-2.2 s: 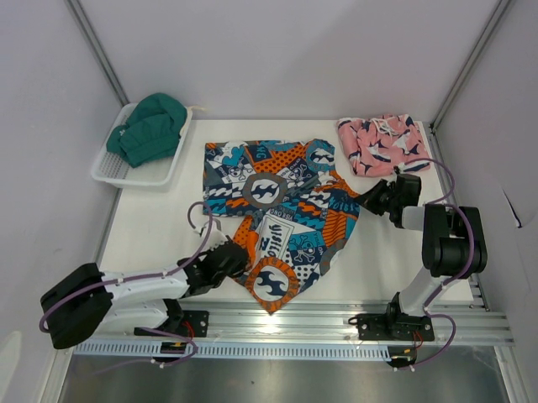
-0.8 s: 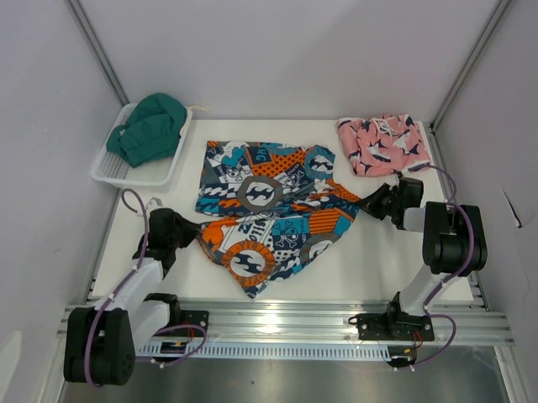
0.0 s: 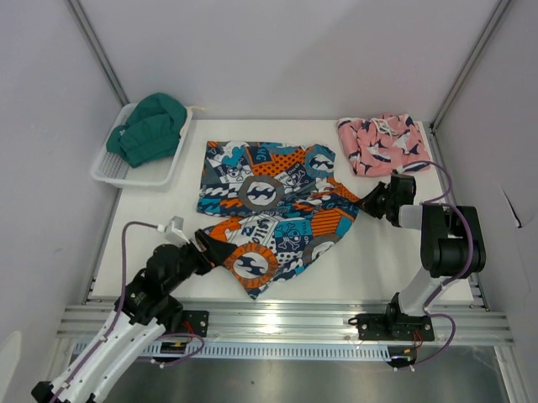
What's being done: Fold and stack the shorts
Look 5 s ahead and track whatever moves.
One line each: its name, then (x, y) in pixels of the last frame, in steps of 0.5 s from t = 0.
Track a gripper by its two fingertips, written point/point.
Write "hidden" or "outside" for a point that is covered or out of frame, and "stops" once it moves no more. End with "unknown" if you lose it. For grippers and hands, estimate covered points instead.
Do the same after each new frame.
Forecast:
blue and orange patterned shorts: (271, 210) (271, 210) (272, 210) (271, 208) (270, 204) (266, 207) (260, 205) (259, 204) (258, 204) (255, 202) (250, 198)
robot's left gripper: (220, 254)/(235, 245) (234, 287)/(254, 279) (249, 288)/(262, 283) (267, 285)/(267, 285) (242, 273)/(242, 273) (228, 271)/(228, 271) (202, 258)/(202, 258) (218, 246)/(218, 246) (213, 231)/(213, 231) (194, 225)/(194, 225) (187, 216)/(187, 216)
robot's right gripper: (357, 204)/(357, 204) (358, 203)/(358, 203) (359, 202)/(359, 203) (360, 202)/(360, 202) (360, 207)/(360, 207) (342, 185)/(354, 192) (344, 197)/(354, 203) (337, 228)/(349, 235) (329, 235)/(338, 241) (326, 225)/(332, 228) (323, 206)/(324, 206)

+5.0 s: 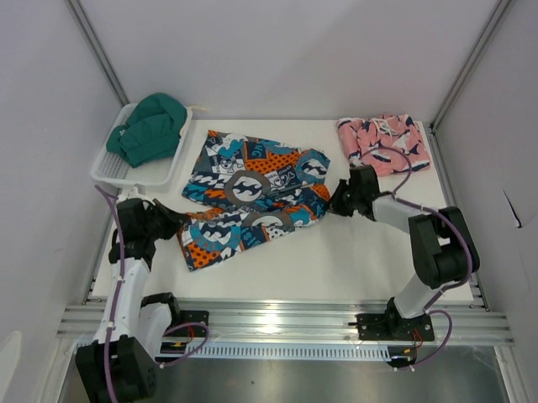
blue and orange patterned shorts: (250, 198) (249, 195) (249, 195) (248, 195) (248, 195) (246, 194) (247, 194) (248, 194) (253, 195) (267, 202) (272, 205)
robot's left gripper: (188, 217)/(188, 217) (186, 211)/(186, 211) (184, 210)/(184, 210) (180, 212)/(180, 212) (180, 215)/(180, 215) (179, 214)/(179, 214) (179, 214)/(179, 214) (179, 214)/(179, 214) (187, 218)/(187, 218) (202, 245)/(202, 245) (205, 239)/(205, 239)
robot's right gripper: (324, 208)/(324, 208) (320, 208)/(330, 208) (317, 209)/(334, 213) (311, 239)/(324, 246) (308, 228)/(313, 234) (299, 215)/(303, 223) (309, 212)/(314, 221) (317, 216)/(317, 216) (329, 214)/(329, 214) (353, 228)/(353, 228) (357, 237)/(357, 237)

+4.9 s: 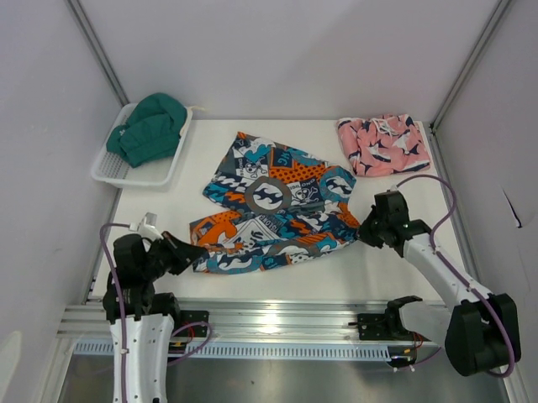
blue and orange patterned shorts: (273, 210) (268, 193) (263, 186) (266, 179) (271, 175) (282, 175) (282, 175) (280, 179) (274, 189) (273, 193) (273, 193)
robot's left gripper: (205, 249)/(205, 249) (197, 195)/(197, 195) (199, 147)/(199, 147) (218, 118)/(218, 118) (228, 111)/(228, 111) (228, 111)/(236, 96) (222, 135)/(238, 122) (222, 193)/(240, 181) (217, 199)/(236, 190) (250, 211)/(271, 210) (277, 224)/(301, 230)
robot's right gripper: (356, 235)/(356, 235) (353, 222)/(353, 222) (349, 196)/(349, 196) (354, 194)/(354, 194) (356, 183)/(356, 183) (360, 157)/(372, 178) (355, 175)/(372, 192) (343, 186)/(351, 193) (333, 226)/(337, 229) (339, 232)/(353, 239) (343, 214)/(347, 215)

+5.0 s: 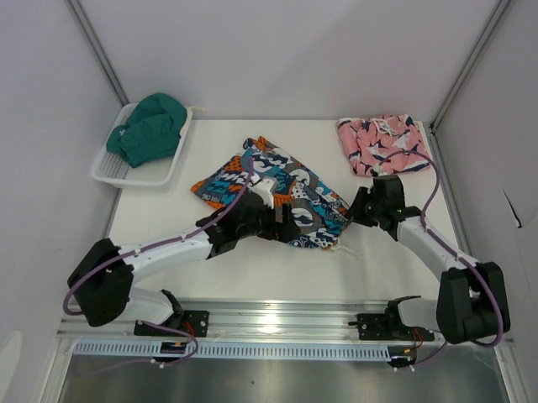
robot's left gripper: (275, 224)/(299, 230) (283, 217)/(305, 220) (285, 217)/(306, 221) (262, 205)/(283, 205) (281, 216)/(302, 224) (307, 214)/(330, 230) (314, 233)/(335, 253) (315, 225)/(337, 243) (318, 226)/(340, 243) (319, 228)/(334, 238) (321, 229)/(331, 235)
robot's right gripper: (345, 215)/(351, 217) (325, 207)/(327, 208) (330, 205)/(330, 205) (331, 197)/(333, 200) (346, 190)/(363, 202) (341, 205)/(358, 218) (339, 205)/(356, 217) (338, 205)/(354, 216) (338, 205)/(354, 217) (337, 205)/(352, 218) (335, 207)/(350, 219)

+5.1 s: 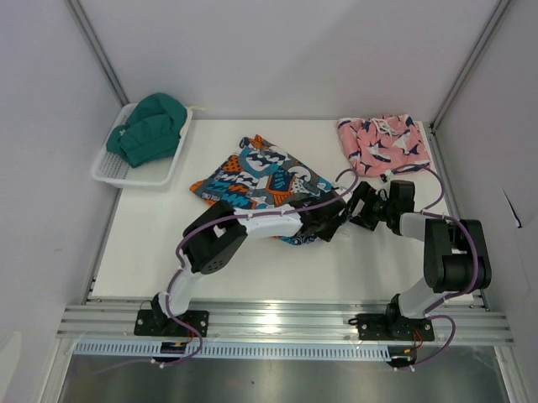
robot's left gripper: (321, 229)/(331, 235) (322, 231)/(332, 237) (319, 236)/(329, 242) (318, 236)/(328, 241) (317, 233)/(327, 236) (317, 235)/(327, 238) (319, 234)/(329, 236) (319, 235)/(329, 236) (320, 234)/(329, 236) (317, 230)/(330, 230) (293, 209)/(312, 208)
robot's right gripper: (335, 207)/(350, 219) (330, 205)/(344, 219) (328, 209)/(342, 225) (335, 221)/(350, 238) (329, 227)/(340, 247) (337, 219)/(343, 241) (330, 217)/(336, 239) (324, 206)/(327, 228) (321, 206)/(325, 224) (324, 221)/(324, 222) (329, 219)/(330, 220)

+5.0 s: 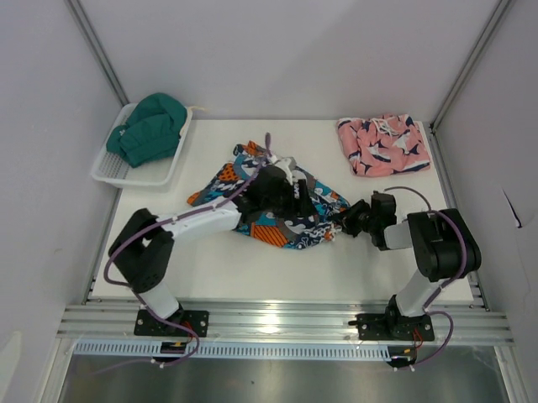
blue and orange patterned shorts: (268, 197) (273, 217) (276, 222) stops
robot's left gripper: (297, 212)/(316, 212) (244, 205)/(264, 200) (211, 176)/(232, 165) (228, 182)/(247, 171) (234, 175)/(253, 166) (245, 171)/(257, 168) (246, 173)/(254, 171) (251, 170)/(251, 170) (234, 171)/(234, 171) (236, 158)/(236, 158) (229, 158)/(247, 147)
robot's right gripper: (329, 218)/(329, 220) (341, 227)/(342, 228) (350, 233)/(351, 233) (348, 232)/(350, 232) (347, 232)/(348, 233) (346, 232)/(348, 233) (346, 231)/(347, 232) (346, 232)/(347, 232) (350, 234)/(352, 235) stops

